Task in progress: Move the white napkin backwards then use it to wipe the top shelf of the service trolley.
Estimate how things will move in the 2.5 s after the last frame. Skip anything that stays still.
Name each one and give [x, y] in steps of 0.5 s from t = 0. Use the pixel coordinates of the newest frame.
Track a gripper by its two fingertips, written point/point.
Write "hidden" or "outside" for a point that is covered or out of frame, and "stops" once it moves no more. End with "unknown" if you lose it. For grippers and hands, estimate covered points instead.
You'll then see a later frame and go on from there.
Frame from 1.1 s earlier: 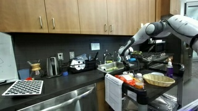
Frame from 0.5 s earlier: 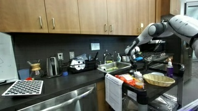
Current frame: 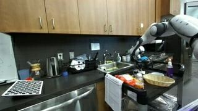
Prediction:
white napkin: [140, 72] [144, 71] [148, 71] stops
gripper: [141, 72]/[141, 72] [146, 71]/[146, 71] [149, 71]/[149, 71] [151, 69]/[151, 69] [151, 66]/[148, 67] [147, 61]/[141, 62]

